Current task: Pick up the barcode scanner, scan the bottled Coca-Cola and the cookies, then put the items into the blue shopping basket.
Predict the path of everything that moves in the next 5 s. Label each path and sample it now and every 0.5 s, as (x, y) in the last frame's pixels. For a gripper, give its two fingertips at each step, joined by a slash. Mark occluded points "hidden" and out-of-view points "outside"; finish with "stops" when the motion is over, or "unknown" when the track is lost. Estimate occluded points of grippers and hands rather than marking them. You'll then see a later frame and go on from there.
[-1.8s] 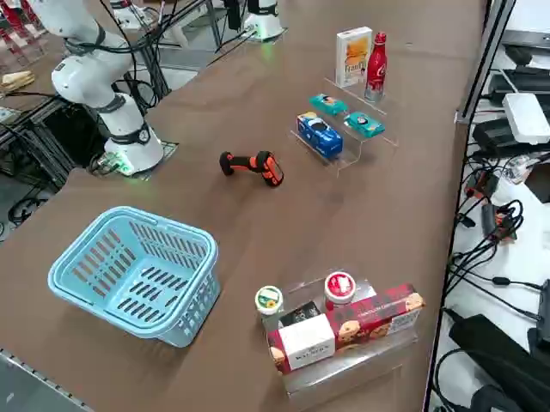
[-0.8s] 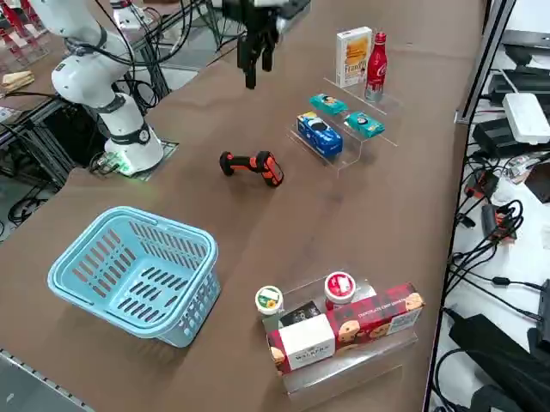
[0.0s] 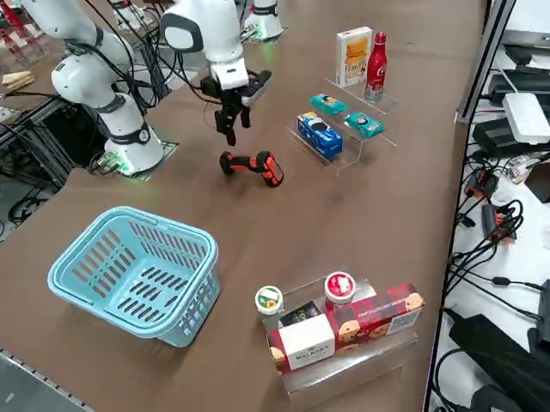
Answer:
orange and black barcode scanner: (255, 166) (255, 166) (255, 166) (255, 166) (260, 147) (267, 122) (274, 97) (285, 85) (298, 77) (305, 76) (308, 83)
gripper: (232, 144)/(247, 127) (240, 161)/(253, 143) (245, 176)/(257, 158) (249, 177)/(257, 164) (252, 176)/(257, 167) (262, 161)/(268, 153) (268, 122)/(274, 113) (283, 85)/(287, 72) (296, 88)/(299, 74) (297, 86)/(298, 71) (299, 95)/(299, 81)

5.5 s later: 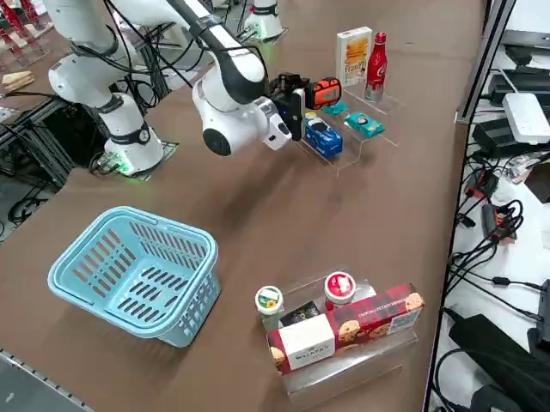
orange and black barcode scanner: (310, 90) (315, 89) (319, 88) (324, 87) (325, 89) (326, 92) (327, 91) (320, 89) (314, 86) (309, 83) (306, 80)
gripper: (307, 96)/(307, 82) (314, 91)/(314, 77) (320, 91)/(320, 78) (324, 89)/(324, 76) (324, 95)/(324, 83) (325, 94)/(325, 82) (326, 93)/(326, 81) (325, 91)/(326, 78) (315, 89)/(315, 77) (308, 86)/(307, 74) (306, 81)/(305, 69)

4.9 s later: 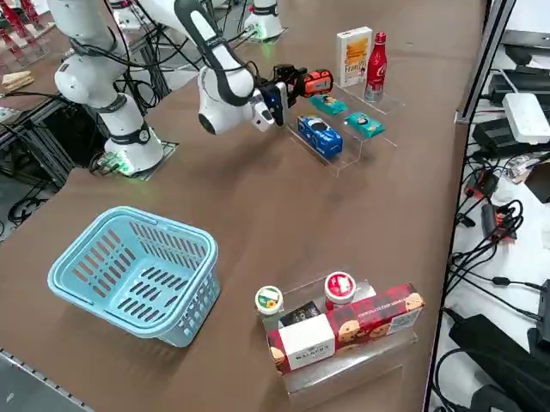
orange and black barcode scanner: (306, 80) (305, 79) (303, 78) (303, 77) (304, 76) (301, 85) (296, 97) (285, 120) (274, 143) (266, 161) (263, 167)
gripper: (306, 83)/(306, 71) (305, 79)/(304, 67) (304, 80)/(303, 68) (304, 80)/(304, 68) (305, 80)/(305, 67) (300, 92)/(300, 79) (287, 107)/(290, 92) (271, 133)/(276, 122) (271, 161)/(276, 152) (260, 170)/(265, 161) (255, 175)/(260, 166)

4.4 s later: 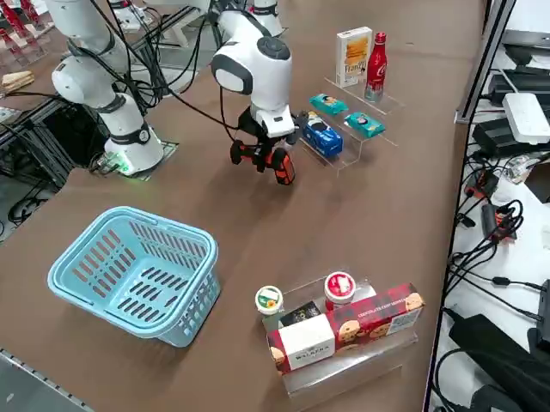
orange and black barcode scanner: (266, 160) (264, 165) (261, 171) (260, 175) stops
gripper: (262, 170)/(267, 161) (256, 174)/(261, 165) (254, 181)/(260, 171) (252, 184)/(264, 164) (270, 160)/(282, 140) (306, 102)/(314, 82) (332, 50)/(332, 34) (355, 35)/(350, 21) (371, 41)/(364, 27) (375, 46)/(368, 32) (377, 45)/(370, 34)

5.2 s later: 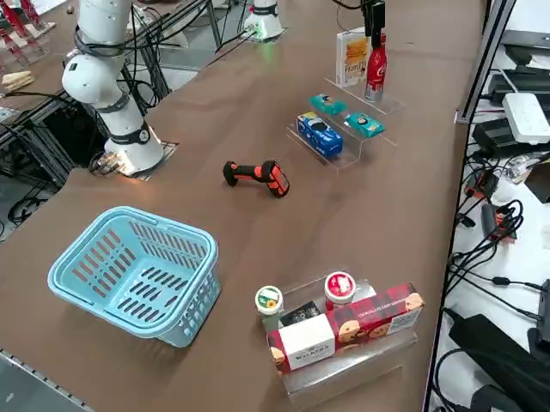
red Coca-Cola bottle: (376, 69) (376, 69) (376, 69) (376, 69) (373, 67) (363, 62) (333, 66) (295, 80) (254, 119) (214, 158) (181, 194)
gripper: (377, 47)/(371, 35) (381, 49)/(375, 38) (383, 48)/(377, 38) (383, 47)/(379, 42) (382, 47)/(378, 42) (372, 42)/(369, 36) (352, 33)/(348, 27) (300, 51)/(297, 43) (242, 101)/(241, 89) (201, 132)/(201, 120) (169, 173)/(170, 160)

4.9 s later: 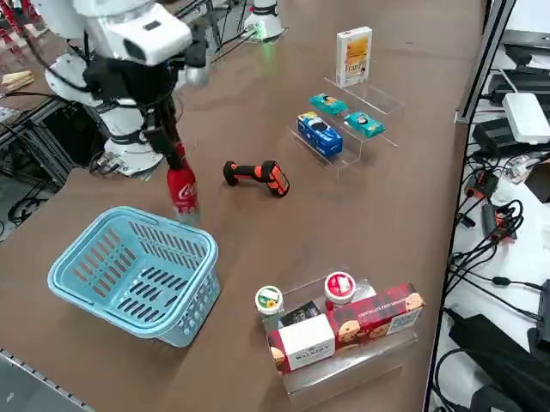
red Coca-Cola bottle: (183, 187) (174, 213) (164, 239) (156, 263) (156, 278) (161, 285) (163, 287) (162, 284) (160, 281) stops
gripper: (178, 166)/(178, 153) (148, 190)/(150, 177) (154, 225)/(156, 210) (150, 252)/(152, 237) (143, 273)/(146, 259) (152, 279)/(154, 264) (156, 281)/(158, 266) (153, 287)/(158, 257) (149, 286)/(155, 248) (168, 253)/(168, 215) (245, 158)/(230, 130)

